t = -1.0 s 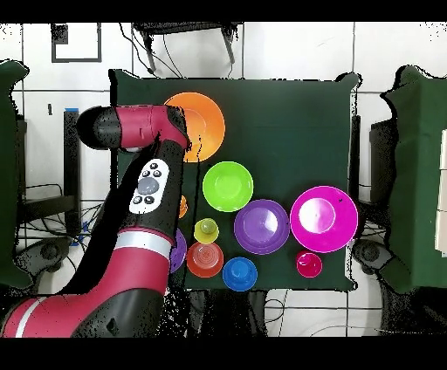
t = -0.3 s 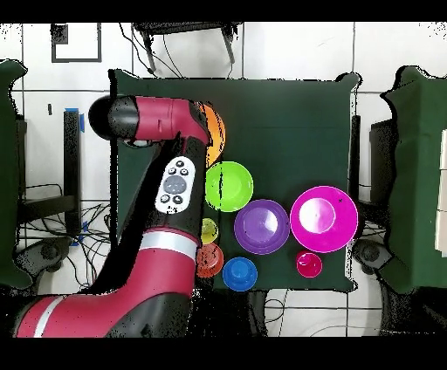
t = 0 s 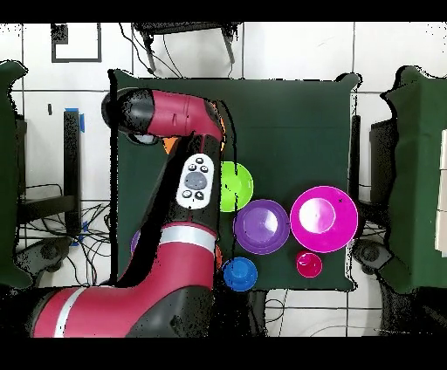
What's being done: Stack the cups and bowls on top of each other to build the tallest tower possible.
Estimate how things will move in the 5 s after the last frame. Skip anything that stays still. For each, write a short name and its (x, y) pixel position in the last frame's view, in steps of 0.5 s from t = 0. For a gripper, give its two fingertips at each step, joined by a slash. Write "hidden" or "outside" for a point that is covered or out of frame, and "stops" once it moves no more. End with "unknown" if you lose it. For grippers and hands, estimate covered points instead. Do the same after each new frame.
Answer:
large orange bowl: (191, 138) (186, 144) (171, 142) (147, 138) (127, 138) (117, 141) (111, 147) (113, 155) (127, 165) (155, 192) (167, 201)
gripper: (165, 126)/(165, 126) (160, 127)/(160, 127) (149, 115)/(149, 115) (134, 109)/(134, 109) (114, 111)/(114, 111) (107, 115)/(107, 115) (107, 120)/(107, 120) (116, 131)/(116, 131) (131, 150)/(131, 150) (160, 176)/(160, 176) (168, 179)/(168, 179)

